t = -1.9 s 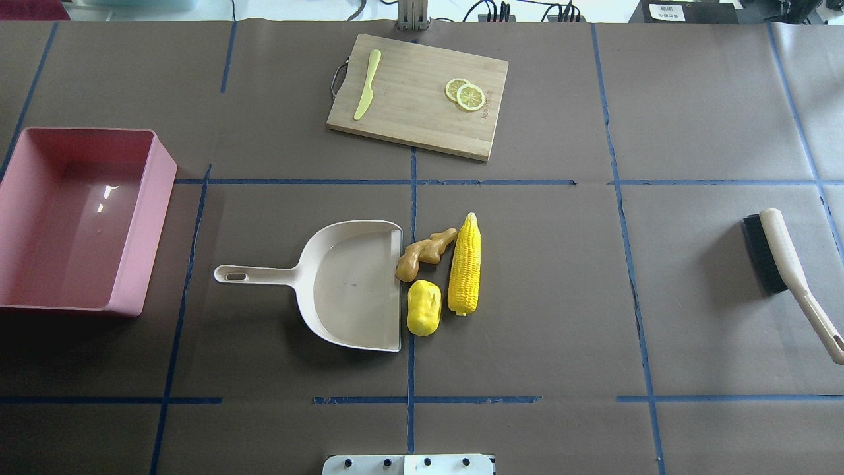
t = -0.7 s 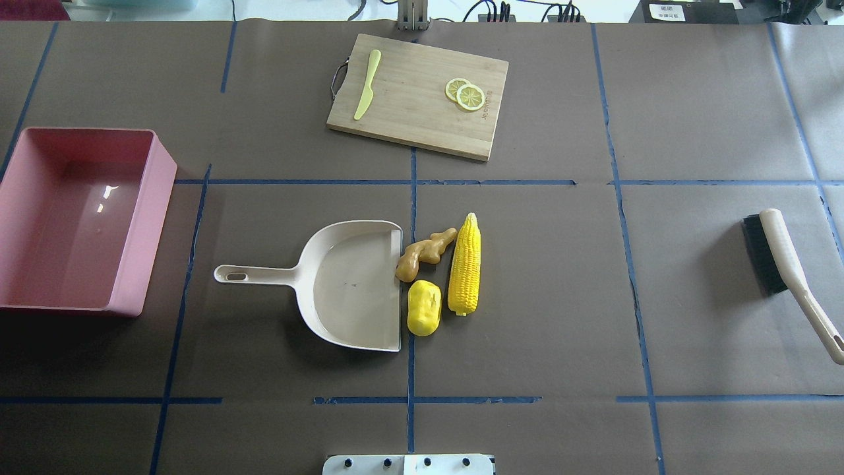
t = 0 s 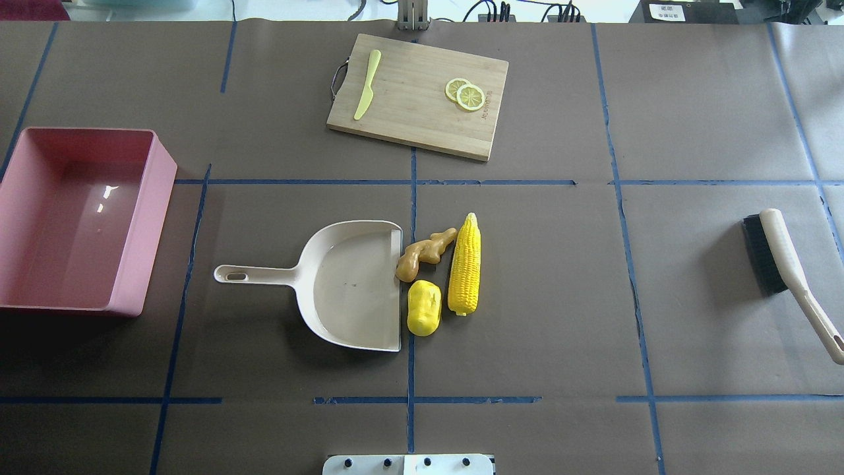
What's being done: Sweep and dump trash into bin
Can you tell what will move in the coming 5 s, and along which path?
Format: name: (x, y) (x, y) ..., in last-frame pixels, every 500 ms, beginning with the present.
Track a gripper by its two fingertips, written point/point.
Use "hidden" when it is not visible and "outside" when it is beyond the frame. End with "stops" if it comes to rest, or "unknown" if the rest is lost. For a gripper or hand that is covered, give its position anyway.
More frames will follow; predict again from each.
hand brush with black bristles: (787, 274) (787, 274) (787, 274) (787, 274) (787, 274) (766, 272) (740, 269) (713, 266) (646, 264) (597, 265) (589, 268)
robot's left gripper: outside outside outside outside outside outside (66, 163)/(92, 203) (200, 216)/(212, 262) (238, 229)/(241, 277) (248, 236)/(242, 286) (261, 255)/(253, 304)
robot's right gripper: outside outside (814, 291)/outside (785, 306)/(834, 303) (773, 319)/(816, 315) (788, 322)/(804, 321) (770, 315)/(783, 313) (720, 318)/(732, 314) (647, 315)/(660, 313) (596, 318)/(610, 316) (587, 321)/(601, 319)

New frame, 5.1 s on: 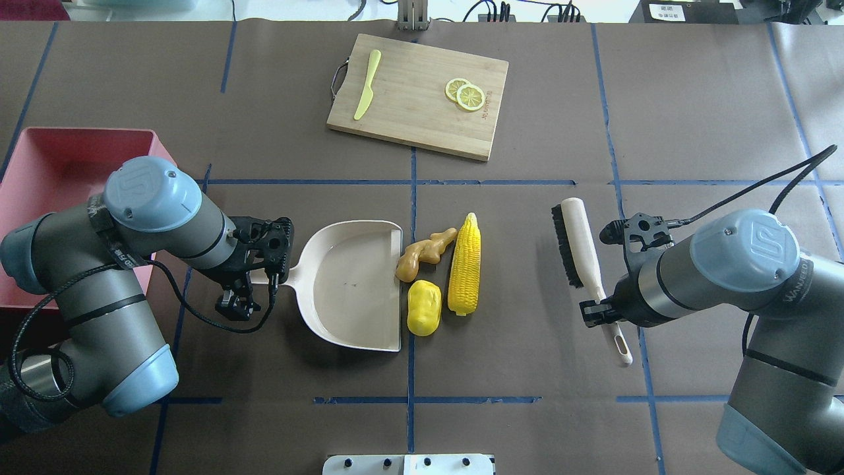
beige dustpan: (332, 284) (332, 285) (331, 290) (330, 288) (330, 278) (331, 276) (332, 273) (334, 262) (332, 259) (337, 259) (349, 264)
hand brush with black bristles: (587, 269) (587, 269) (585, 271) (582, 274) (573, 282) (556, 293) (539, 304) (534, 307) (523, 306) (511, 306) (496, 308)
robot's left gripper: (262, 260)/(254, 308) (261, 268)/(254, 309) (256, 280)/(253, 299) (256, 276)/(253, 294) (256, 266)/(253, 283) (257, 262)/(254, 280) (258, 262)/(255, 279) (259, 254)/(257, 272) (257, 251)/(255, 268) (261, 251)/(260, 268) (271, 260)/(270, 278)
robot's right gripper: (587, 322)/(601, 320) (587, 322)/(601, 320) (586, 323)/(600, 321) (585, 325)/(599, 323) (572, 334)/(586, 332) (553, 344)/(568, 343) (533, 354)/(548, 353) (529, 357)/(544, 357) (522, 356)/(536, 355) (509, 354)/(523, 353) (493, 357)/(507, 356)

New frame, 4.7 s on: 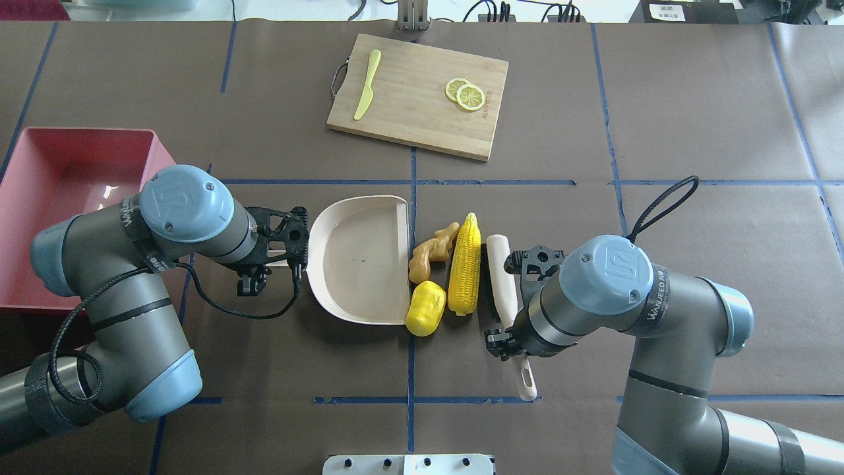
beige dustpan: (342, 260) (355, 267) (365, 267) (374, 267) (377, 266) (378, 267) (377, 268) (377, 245) (311, 193) (218, 154) (115, 148)
hand brush with black bristles: (505, 307) (490, 309) (475, 312) (460, 313) (446, 310) (438, 306) (460, 298) (543, 270) (641, 241) (719, 223) (757, 220)
yellow corn cob: (464, 267) (457, 267) (445, 267) (423, 270) (410, 271) (404, 271) (405, 272) (407, 250) (339, 199) (242, 163) (128, 161)
brown ginger root: (433, 252) (428, 249) (423, 249) (422, 244) (419, 235) (412, 230) (411, 230) (407, 206) (335, 153) (236, 111) (127, 102)
lumpy yellow potato: (426, 309) (428, 308) (409, 302) (388, 296) (378, 293) (374, 292) (373, 290) (375, 270) (306, 222) (251, 187) hidden
robot's left gripper: (266, 255)/(264, 273) (276, 265)/(276, 283) (287, 269)/(287, 287) (293, 272)/(293, 289) (294, 270)/(295, 288) (296, 274)/(297, 292) (297, 274)/(298, 291) (300, 262)/(302, 280) (255, 218)/(259, 235) (104, 174)/(106, 192) outside
robot's right gripper: (503, 356)/(517, 355) (486, 358)/(500, 357) (471, 362)/(485, 361) (453, 363)/(468, 363) (437, 359)/(452, 359) (426, 358)/(441, 358) (450, 352)/(466, 353) (522, 326)/(539, 328) (632, 296)/(648, 298) (738, 277)/(755, 277) (796, 274)/(813, 273)

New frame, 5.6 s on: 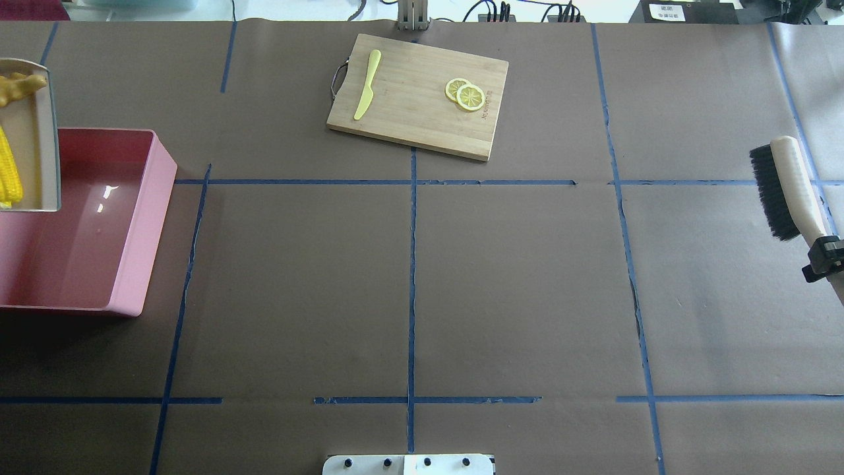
beige dustpan: (0, 140) (0, 153) (0, 155) (7, 155) (55, 171) (156, 204) (257, 237) (325, 261) (329, 267) stops
yellow corn cob: (0, 158) (25, 186) (59, 241) (79, 279) stops
brown ginger root: (5, 92) (62, 134) (113, 177) (137, 199) (137, 198) hidden hidden hidden hidden hidden hidden
lumpy yellow potato: hidden hidden hidden (50, 221) (76, 206) hidden hidden hidden (76, 203) hidden hidden
robot's left gripper: outside outside outside outside outside (81, 153)/(76, 173) (209, 237)/(207, 256) (249, 251)/(247, 269) (253, 253)/(251, 271) stops

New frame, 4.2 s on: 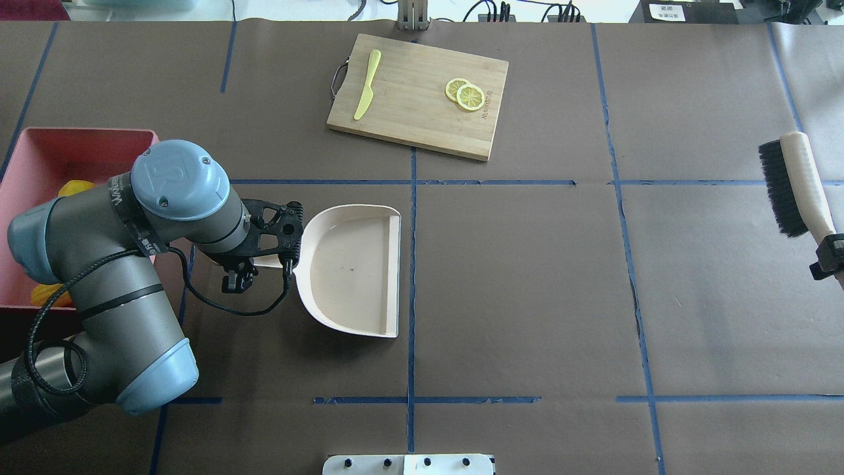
hand brush with black bristles: (807, 212) (809, 215) (811, 218) (820, 231) (829, 248) (824, 250) (807, 252) (796, 258) (785, 265) stops
robot's left gripper: (254, 255)/(252, 274) (255, 259)/(253, 277) (253, 234)/(248, 276) (177, 173)/(179, 226) (50, 120)/(69, 167) outside/(28, 154) outside/(24, 152) outside/(24, 152) outside/(23, 153) stops
robot's right gripper: (811, 273)/(828, 272) (811, 273)/(828, 272) (814, 276)/(831, 275) (835, 293)/outside outside (833, 300)/outside (810, 301)/(824, 300) (793, 309)/(806, 308) (789, 312)/(802, 311) (786, 314)/(803, 312) (778, 303)/(826, 299)

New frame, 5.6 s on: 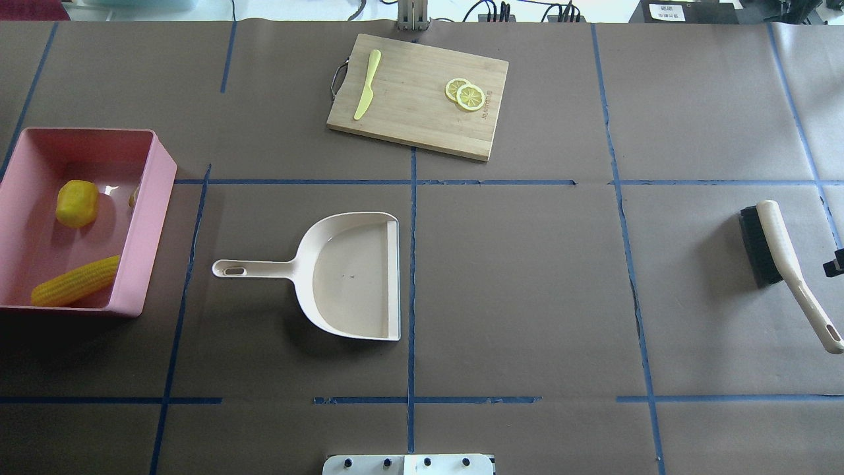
robot's right gripper: (825, 271)/outside outside outside outside outside stops

